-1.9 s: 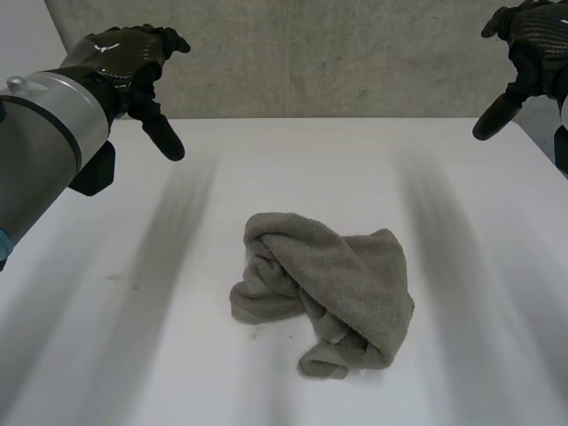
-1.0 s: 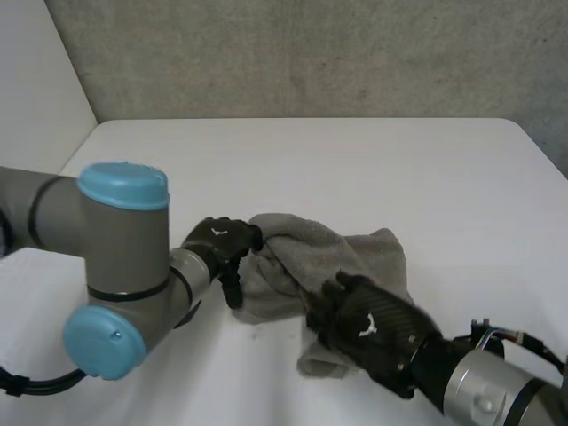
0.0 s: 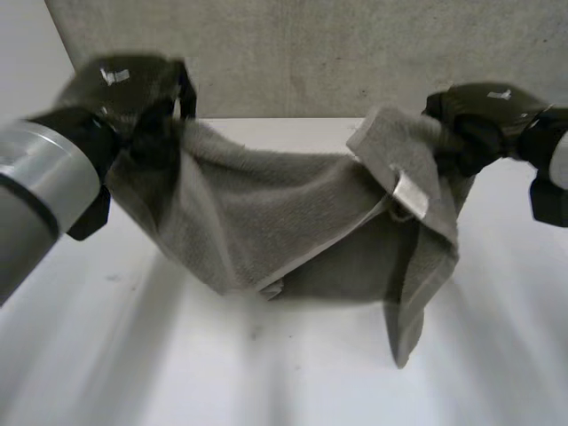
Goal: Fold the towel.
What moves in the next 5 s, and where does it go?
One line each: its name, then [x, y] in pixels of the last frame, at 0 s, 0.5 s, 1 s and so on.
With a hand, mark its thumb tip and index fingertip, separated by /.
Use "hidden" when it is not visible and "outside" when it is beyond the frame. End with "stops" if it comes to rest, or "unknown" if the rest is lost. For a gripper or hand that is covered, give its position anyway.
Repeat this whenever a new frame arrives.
gray towel: [296, 219] [290, 232] [285, 244] [280, 254] [280, 248] [277, 226] [262, 236] [254, 232] [264, 221] [285, 230] [305, 240]
left robot hand: [162, 161]/[187, 125] [178, 213]/[203, 168] [194, 265]/[219, 211] [206, 304]/[231, 253] [197, 267]/[215, 234] [151, 176]/[164, 151] [138, 149]/[157, 123] [138, 110]/[160, 83] [150, 89]/[169, 62] [152, 118]/[166, 98] [153, 146]/[163, 133]
right robot hand: [446, 165]/[428, 123] [404, 204]/[384, 165] [361, 242]/[340, 206] [328, 276]/[307, 242] [344, 253]/[329, 228] [406, 166]/[393, 131] [414, 235]/[390, 170] [385, 295]/[361, 212] [346, 301]/[334, 229] [382, 247]/[369, 198] [418, 193]/[403, 167]

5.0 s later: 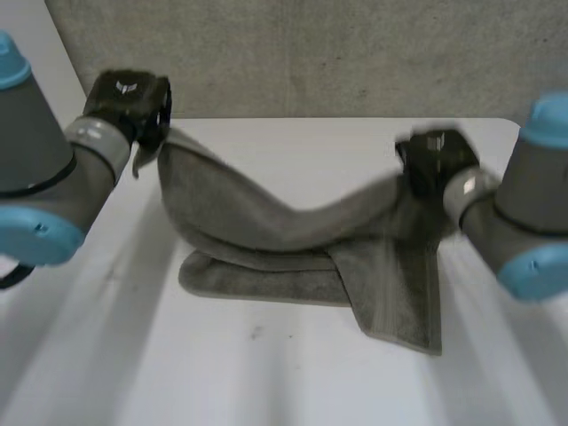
gray towel: [305, 240] [298, 230] [292, 221] [288, 218] [291, 224] [292, 225] [295, 209] [301, 181] [301, 166] [297, 158] [291, 186]
left robot hand: [153, 146]/[163, 133] [146, 188]/[159, 171] [140, 230]/[154, 208] [139, 257]/[154, 231] [147, 274]/[166, 232] [157, 282]/[177, 236] [126, 251]/[147, 208] [66, 203]/[93, 159] [66, 179]/[90, 141] [105, 171]/[123, 145] [132, 225]/[147, 204]
right robot hand: [418, 193]/[403, 167] [420, 226]/[405, 200] [422, 259]/[408, 233] [435, 271]/[420, 243] [451, 266]/[432, 233] [453, 269]/[433, 234] [487, 215]/[471, 179] [545, 125]/[535, 86] [539, 112]/[529, 77] [491, 152]/[475, 124] [456, 217]/[434, 189]

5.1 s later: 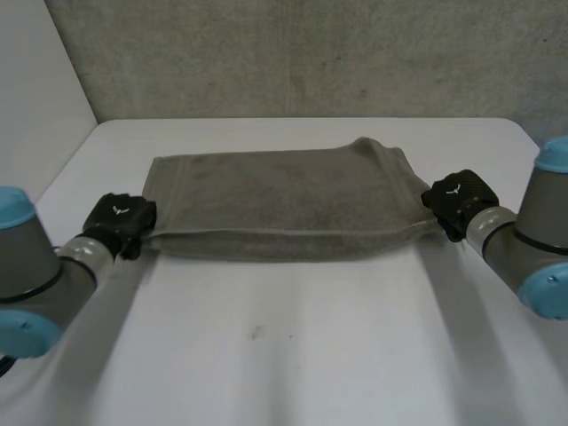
gray towel: [289, 202] [312, 242] [297, 218] [302, 226] [311, 228] [320, 228] [323, 232] [326, 236] [328, 238] [307, 238] [277, 239]
left robot hand: [133, 255]/[149, 233] [109, 286]/[133, 254] [142, 200]/[156, 179] [135, 232]/[156, 169] [137, 251]/[159, 174] [142, 265]/[163, 184] [146, 250]/[166, 166] [150, 234]/[168, 148] [166, 229]/[186, 140] [185, 223]/[208, 131] [194, 209]/[215, 116]
right robot hand: [453, 237]/[430, 208] [517, 251]/[485, 222] [444, 192]/[429, 170] [469, 187]/[448, 133] [491, 208]/[472, 163] [512, 236]/[497, 209] [465, 235]/[447, 193] [418, 234]/[398, 176] [414, 252]/[394, 208] [346, 271]/[327, 245] [255, 269]/[233, 241]

